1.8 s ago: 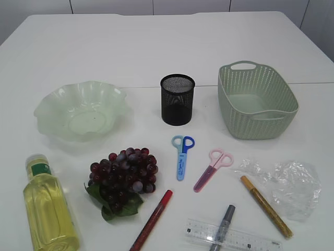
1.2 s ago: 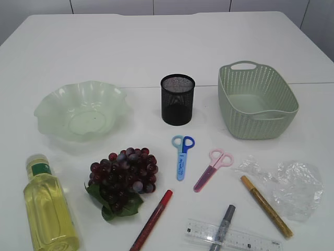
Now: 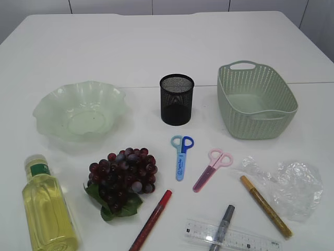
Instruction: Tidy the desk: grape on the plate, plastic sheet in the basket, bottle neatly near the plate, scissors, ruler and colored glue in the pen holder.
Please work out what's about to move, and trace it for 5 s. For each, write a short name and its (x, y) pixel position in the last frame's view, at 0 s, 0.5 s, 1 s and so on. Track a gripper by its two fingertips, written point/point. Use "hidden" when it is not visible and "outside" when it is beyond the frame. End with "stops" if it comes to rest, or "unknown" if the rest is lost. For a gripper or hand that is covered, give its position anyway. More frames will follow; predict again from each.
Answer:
dark red grape bunch: (122, 181) (122, 181) (122, 181) (122, 181) (120, 171) (117, 160) (115, 149) (81, 83) (64, 59) (75, 88) (85, 106)
robot's left gripper: outside (16, 133)/(41, 139) (99, 141)/(117, 155) (107, 153)/(125, 174) (113, 162)/(130, 183) (115, 178)/(122, 187) (117, 143)/(124, 151) (92, 46)/(102, 52) (50, 37)/(61, 41) (74, 77)/(85, 81) (71, 83)/(95, 91)

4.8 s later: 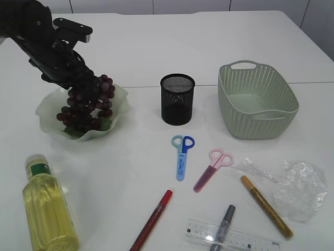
clear crumpled plastic sheet: (287, 187) (287, 187) (287, 187) (287, 187) (288, 187) (289, 187) (292, 183) (297, 162) (290, 90) (275, 74) (249, 72)
robot's left gripper: (73, 85)/(92, 92) (55, 73)/(79, 81) (13, 99)/(40, 105) outside/(21, 129) outside/(22, 130) outside/(22, 130) outside/(18, 131) outside/(17, 133) outside/(18, 132) outside/(21, 131) outside/(21, 131)
robot's right gripper: outside outside outside (315, 159)/outside (266, 182)/(297, 170) (265, 184)/(294, 172) (273, 183)/(285, 178) (277, 164)/(277, 164) (267, 75)/(267, 75) (249, 35)/(249, 35) (227, 52)/(227, 52)

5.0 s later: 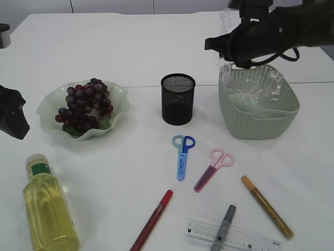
clear crumpled plastic sheet: (249, 72) (256, 89) (257, 101) stops
robot's left gripper: outside/(21, 131) outside/(22, 130) outside/(23, 129) outside/(23, 129) outside/(23, 129) outside/(27, 130) outside/(28, 137) (28, 166)/(61, 168) outside/(34, 182) (3, 193)/(37, 176) (13, 228)/(47, 211)
robot's right gripper: (227, 52)/(227, 52) (242, 67)/(242, 67) (234, 81)/(252, 82) (239, 61)/(264, 63) (253, 77)/(282, 77) (255, 116)/(287, 114) (276, 147)/(311, 144) (278, 152)/(313, 148) (276, 148)/(310, 144) stops

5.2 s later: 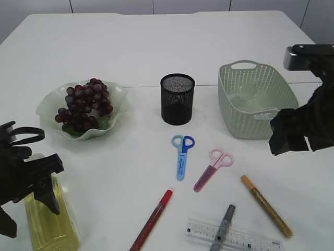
bottle of yellow tea: (49, 207) (49, 207) (49, 207) (47, 208) (46, 209) (33, 207) (24, 179) (16, 151) (9, 125) (29, 109) (63, 111)
robot's left gripper: (16, 230)/(51, 212) (21, 220)/(62, 196) (22, 225)/(62, 203) (28, 234)/(66, 215) (33, 233)/(63, 218) (17, 227)/(45, 220) outside/(18, 209) outside/(17, 159) outside/(20, 146) (28, 107)/(49, 116) (69, 140)/(86, 148)

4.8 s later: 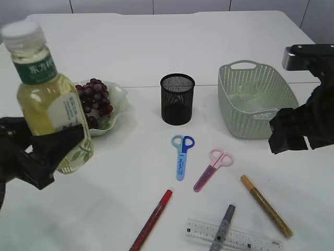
bottle of yellow tea: (53, 105) (73, 119) (87, 136) (91, 134) stops
robot's left gripper: (60, 122)/(78, 132) (76, 132)/(93, 140) (88, 148)/(104, 156) (98, 145)/(113, 153) (90, 137)/(111, 146) (86, 108)/(111, 120) (66, 56)/(95, 69) (2, 24)/(32, 28) outside outside outside

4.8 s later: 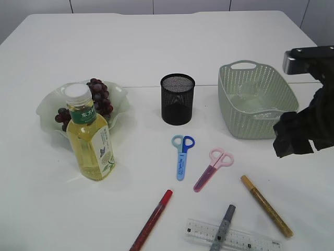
pink scissors: (213, 168) (213, 168) (213, 168) (213, 168) (213, 168) (213, 168) (213, 168) (213, 168) (211, 168) (211, 167) (210, 162)
robot's right gripper: (280, 149)/(314, 143) (260, 143)/(293, 137) (211, 123)/(240, 131) (196, 136)/(220, 146) (198, 153)/(222, 161) (200, 161)/(223, 168) (200, 162)/(222, 170) (200, 166)/(221, 174) (204, 167)/(213, 171) (207, 167)/(214, 170) (207, 161)/(215, 163)

